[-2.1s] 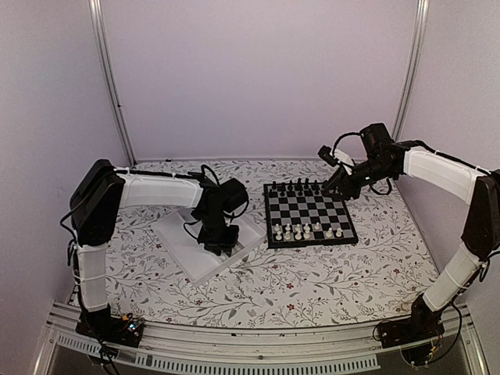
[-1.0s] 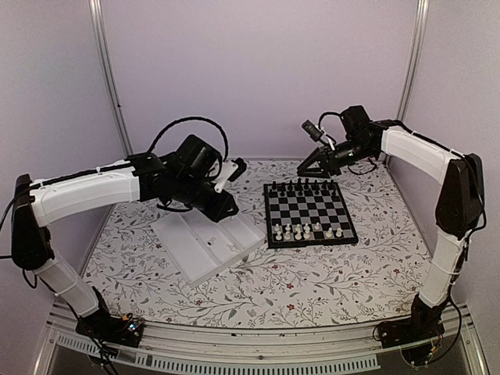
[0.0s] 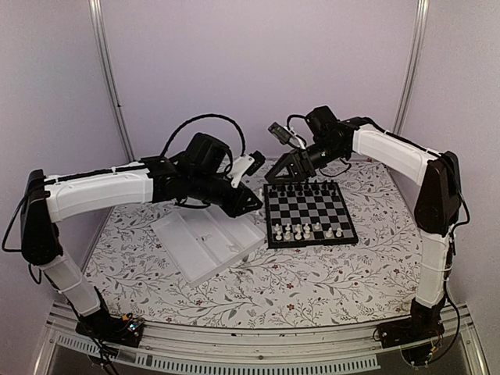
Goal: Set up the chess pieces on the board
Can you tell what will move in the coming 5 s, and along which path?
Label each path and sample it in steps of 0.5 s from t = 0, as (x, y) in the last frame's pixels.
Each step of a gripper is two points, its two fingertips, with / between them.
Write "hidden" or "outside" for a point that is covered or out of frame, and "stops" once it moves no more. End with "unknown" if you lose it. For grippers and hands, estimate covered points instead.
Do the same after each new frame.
white pawn: (260, 193) (261, 193) (262, 197) (280, 180) (313, 220) (323, 218) (327, 221) (327, 227) stops
white bishop: (205, 237) (203, 234) (202, 229) (207, 222) (210, 221) (210, 221) (210, 221) (210, 221) (210, 221) (216, 219) (275, 187)
robot's left gripper: (257, 203)/(260, 206) (259, 203)/(262, 206) (259, 204)/(263, 207) (260, 206)/(263, 209) (260, 207)/(263, 210) (261, 209)/(264, 212) (261, 209)/(264, 212) (261, 211)/(264, 213) (261, 211)/(264, 214) (266, 210)/(269, 213) (273, 176)/(277, 176)
robot's right gripper: (269, 182)/(267, 180) (264, 195)/(262, 194) (261, 194)/(261, 194) (279, 177)/(279, 177) (315, 219)/(316, 218) (328, 208)/(328, 207) (327, 220)/(328, 219) (327, 225)/(327, 224) (325, 226)/(327, 223) (324, 209)/(327, 203) (301, 181)/(304, 173)

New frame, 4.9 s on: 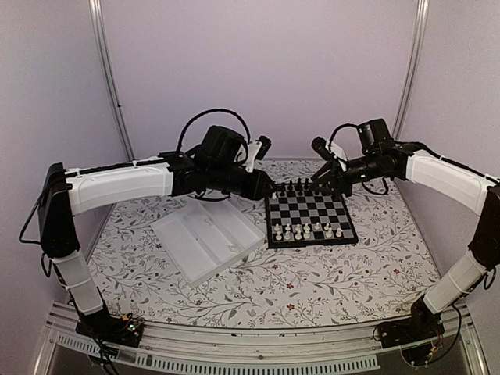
white bishop: (274, 195) (279, 164) (281, 163) (280, 161) (281, 175) (282, 196) (279, 206) (278, 209) hidden (279, 188) (279, 188)
robot's left gripper: (271, 188)/(275, 188) (276, 157)/(280, 156) (277, 156)/(281, 155) (277, 158)/(281, 156) (247, 171)/(257, 184) (263, 199)/(263, 216) (274, 194)/(272, 208) (277, 200)/(276, 205) (270, 193)/(272, 198) (277, 191)/(280, 195) (279, 191)/(281, 195)
robot's right gripper: (311, 188)/(313, 180) (279, 172)/(282, 164) (277, 174)/(279, 170) (278, 171)/(278, 170) (288, 193)/(288, 191) (285, 214)/(285, 213) (282, 222)/(281, 221) (282, 223)/(281, 222) (313, 177)/(311, 170) (288, 196)/(284, 184) (279, 188)/(278, 184)

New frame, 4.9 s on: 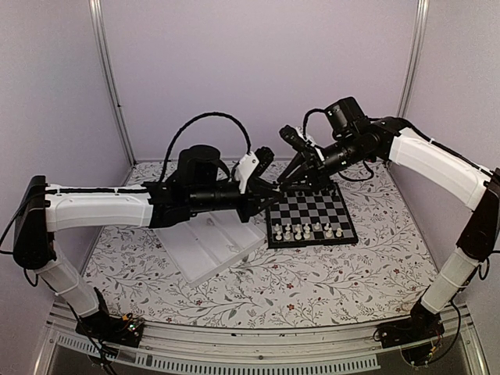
white bishop: (277, 186) (294, 201) (312, 220) (318, 233) stops
robot's left gripper: (279, 191)/(281, 195) (268, 185)/(276, 196) (229, 176)/(243, 191) (226, 176)/(241, 190) (228, 181)/(243, 195) (230, 184)/(244, 197) (230, 185)/(244, 199) (218, 184)/(232, 193) (196, 211)/(204, 214) (201, 220)/(207, 222) (209, 220)/(211, 221)
robot's right gripper: (280, 189)/(279, 183) (281, 188)/(281, 185) (314, 219)/(315, 217) (318, 232)/(318, 230) (319, 229)/(319, 227) (318, 230)/(319, 228) (318, 230)/(320, 225) (322, 207)/(325, 200) (325, 210)/(328, 203) stops

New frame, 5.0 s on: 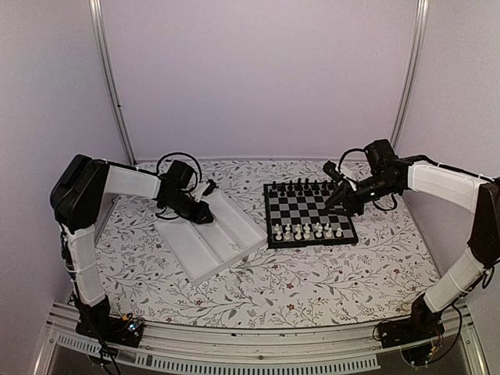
white rook: (215, 221) (217, 220) (222, 216) (227, 212) (228, 210) (228, 209) (294, 202) (339, 217) (352, 232) stops
robot's left gripper: (209, 220)/(211, 220) (210, 216)/(210, 216) (217, 213)/(218, 213) (223, 212)/(223, 212) (225, 209)/(225, 209) (225, 209)/(226, 209) (220, 207)/(223, 206) stops
robot's right gripper: (325, 211)/(327, 204) (315, 211)/(316, 204) (266, 196)/(269, 188) (232, 214)/(235, 204) (229, 214)/(231, 204) (230, 211)/(230, 209) (279, 214)/(279, 211) (355, 220)/(355, 218) (354, 233)/(355, 231) stops

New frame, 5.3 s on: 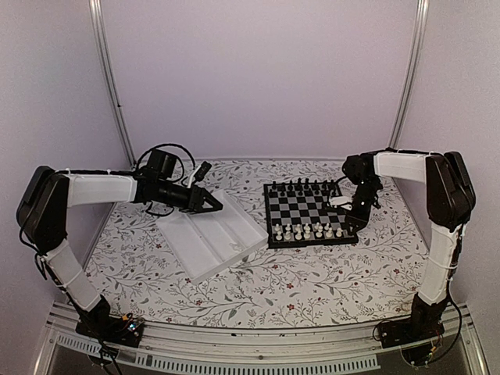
white pawn: (236, 246) (236, 246) (238, 247) (239, 247) (235, 243) (230, 239) (228, 238) hidden hidden hidden hidden
robot's left gripper: (218, 209)/(222, 208) (218, 215)/(224, 216) (224, 237)/(231, 241) (230, 246)/(237, 250) (228, 240)/(231, 242) (225, 227)/(230, 230) (219, 229)/(227, 231) (223, 241)/(230, 242) (227, 241)/(233, 242) (226, 243)/(228, 243) (229, 234)/(230, 234)
robot's right gripper: (350, 234)/(351, 229) (357, 212)/(360, 204) (349, 202)/(354, 194) (345, 204)/(350, 197) (339, 204)/(343, 197) (321, 206)/(324, 199) (314, 208)/(317, 201) (314, 212)/(317, 206) (314, 216)/(317, 209) (313, 216)/(316, 209) (307, 220)/(308, 213)

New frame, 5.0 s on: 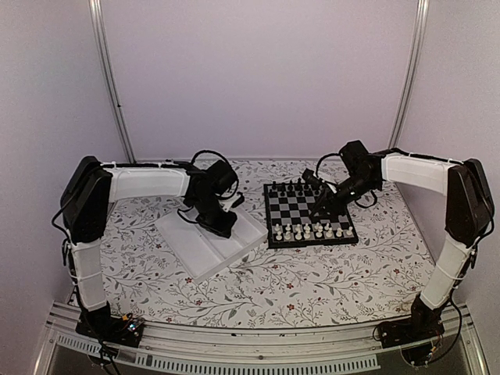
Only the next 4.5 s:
white pawn: hidden hidden hidden (211, 214) (211, 214) (212, 217) (214, 219) (221, 214) (231, 208) (233, 207)
robot's left gripper: (228, 236)/(228, 237) (244, 228)/(244, 228) (218, 214)/(224, 215) (200, 209)/(207, 211) (203, 212)/(209, 214) (209, 215)/(211, 216) (207, 219)/(208, 220) (213, 212)/(213, 212) (229, 209)/(230, 209) (231, 207)/(232, 207)
robot's right gripper: (310, 219)/(311, 212) (276, 221)/(275, 208) (274, 230)/(272, 216) (276, 234)/(275, 221) (277, 232)/(276, 219) (276, 233)/(275, 220) (268, 226)/(268, 214) (247, 211)/(249, 201) (236, 202)/(239, 193) (233, 208)/(236, 200)

